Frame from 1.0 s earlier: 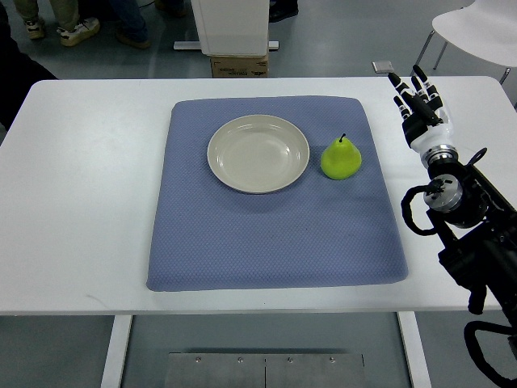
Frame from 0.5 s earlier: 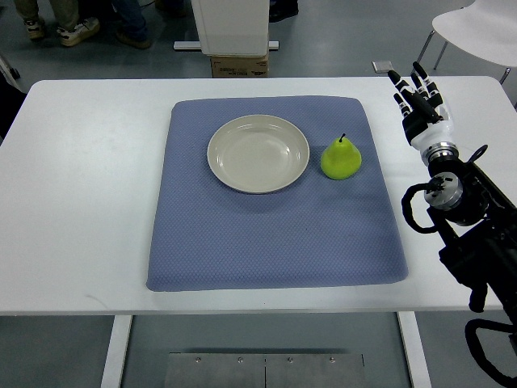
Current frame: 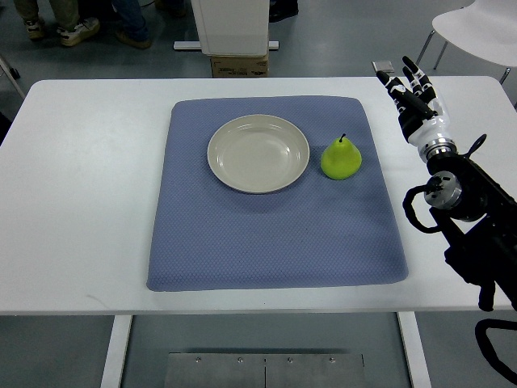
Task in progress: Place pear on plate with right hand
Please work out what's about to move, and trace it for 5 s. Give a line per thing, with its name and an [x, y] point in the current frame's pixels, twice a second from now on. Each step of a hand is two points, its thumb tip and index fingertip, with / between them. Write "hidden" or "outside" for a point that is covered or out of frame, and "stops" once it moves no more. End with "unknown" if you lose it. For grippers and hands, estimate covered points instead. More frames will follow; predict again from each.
green pear: [341, 159] [341, 159] [341, 159] [341, 159] [341, 159] [341, 159] [341, 159] [339, 159] [337, 158] [338, 160] [329, 135]
right robot hand: [378, 73]/[405, 57] [380, 82]/[407, 63] [372, 84]/[398, 61] [351, 97]/[374, 64] [321, 118]/[338, 71] [315, 145]/[328, 98] [313, 156]/[325, 109] [313, 163]/[325, 118] [313, 169]/[326, 125] [316, 172]/[328, 131] [306, 148]/[319, 109]

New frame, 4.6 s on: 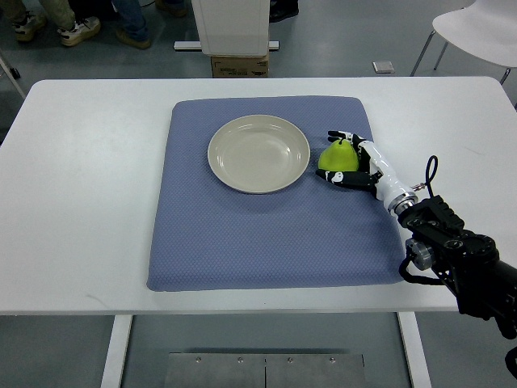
green pear: [338, 160] [327, 130] [315, 101] [299, 86] [276, 95] [271, 122] [271, 154] [272, 153] [275, 169] stops
right robot hand: [317, 172]/[329, 133] [304, 143]/[316, 104] [292, 114]/[304, 74] [276, 101]/[286, 61] [253, 112]/[260, 71] [250, 139]/[253, 100] [250, 170]/[252, 133] [251, 169]/[254, 132] [251, 167]/[254, 119] [250, 165]/[251, 116] [261, 163]/[261, 114]

